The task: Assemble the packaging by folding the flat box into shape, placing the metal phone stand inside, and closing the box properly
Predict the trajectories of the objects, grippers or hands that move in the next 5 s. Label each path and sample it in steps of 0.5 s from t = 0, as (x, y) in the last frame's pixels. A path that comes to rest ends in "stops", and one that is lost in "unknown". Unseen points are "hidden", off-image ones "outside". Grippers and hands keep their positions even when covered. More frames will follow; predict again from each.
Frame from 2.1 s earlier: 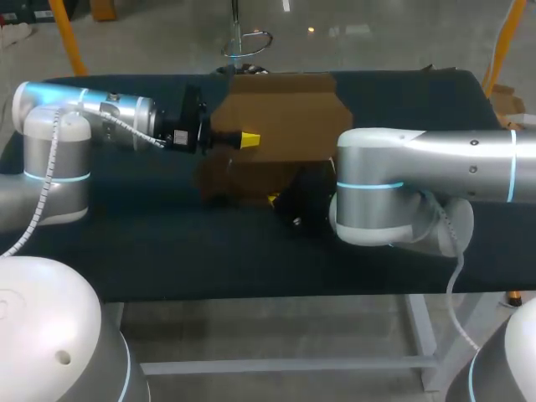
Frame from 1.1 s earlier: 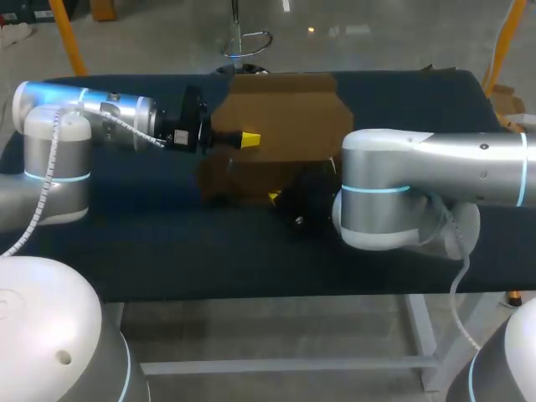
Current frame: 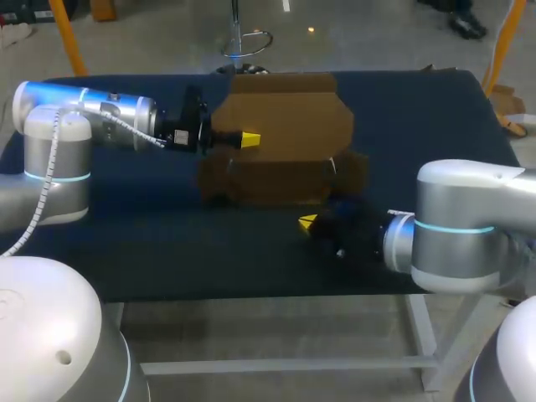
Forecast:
robot's right gripper: (307, 222) (330, 225) (356, 228) (383, 221) (393, 207) (389, 190) (376, 180) (364, 174) (358, 175) (355, 182) (346, 189)

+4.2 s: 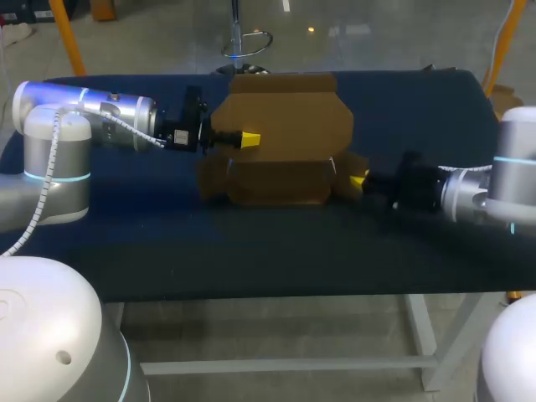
robot's right gripper: (358, 178) (353, 185) (342, 192) (334, 195) (332, 200) (342, 208) (359, 206) (362, 188) (352, 185) (341, 182) (335, 181)

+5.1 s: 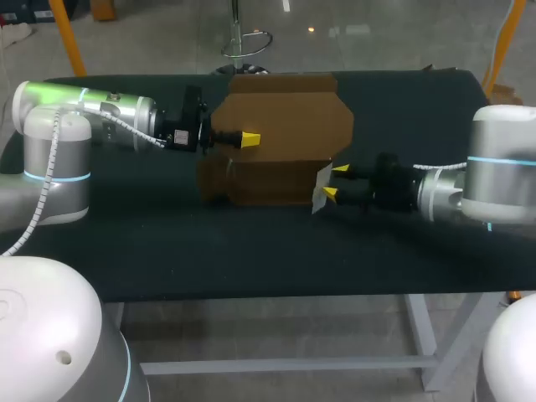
brown cardboard box: (277, 142) (277, 142) (277, 142) (277, 142) (277, 142) (277, 142) (276, 144) (280, 157) (287, 174) (293, 177) (303, 177)
robot's left gripper: (252, 138) (252, 138) (252, 138) (252, 138) (252, 137) (252, 138) (251, 138) (233, 131) (206, 135) (186, 135) (179, 150)
robot's right gripper: (335, 181) (333, 181) (330, 181) (327, 178) (325, 175) (326, 175) (325, 173) (335, 173) (338, 171) (341, 169) (345, 168)

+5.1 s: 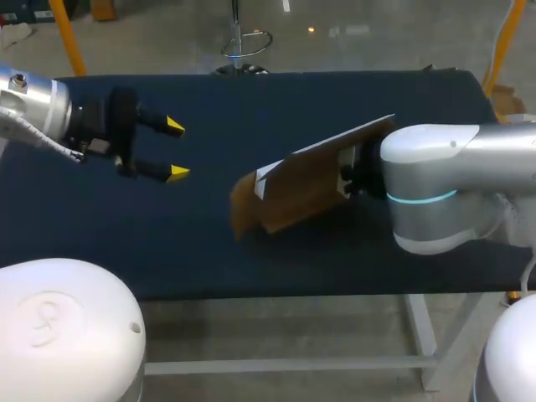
brown cardboard box: (305, 177) (312, 173) (318, 164) (317, 156) (312, 149) (301, 148) (292, 151) (286, 162) (286, 162) (279, 167) (278, 176)
robot's left gripper: (177, 150) (169, 148) (172, 146) (175, 144) (167, 152) (167, 152) (162, 152) (166, 157) stops
robot's right gripper: (345, 167) (346, 167) (348, 164) (351, 165) (355, 177) (351, 177) (346, 188) (347, 201) (346, 201) (340, 208) (338, 215)

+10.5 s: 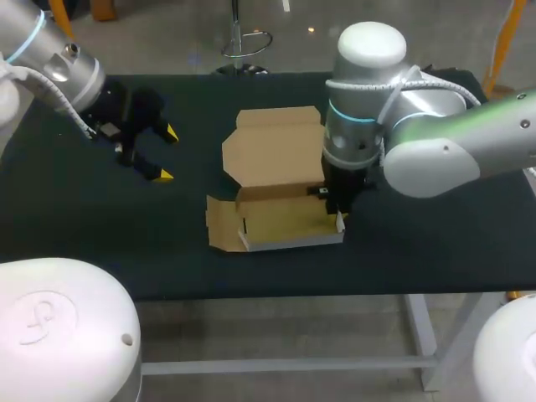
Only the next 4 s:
robot's left gripper: (167, 156) (167, 156) (167, 156) (171, 165) (175, 174) (172, 175) (183, 197) (195, 209) (208, 215)

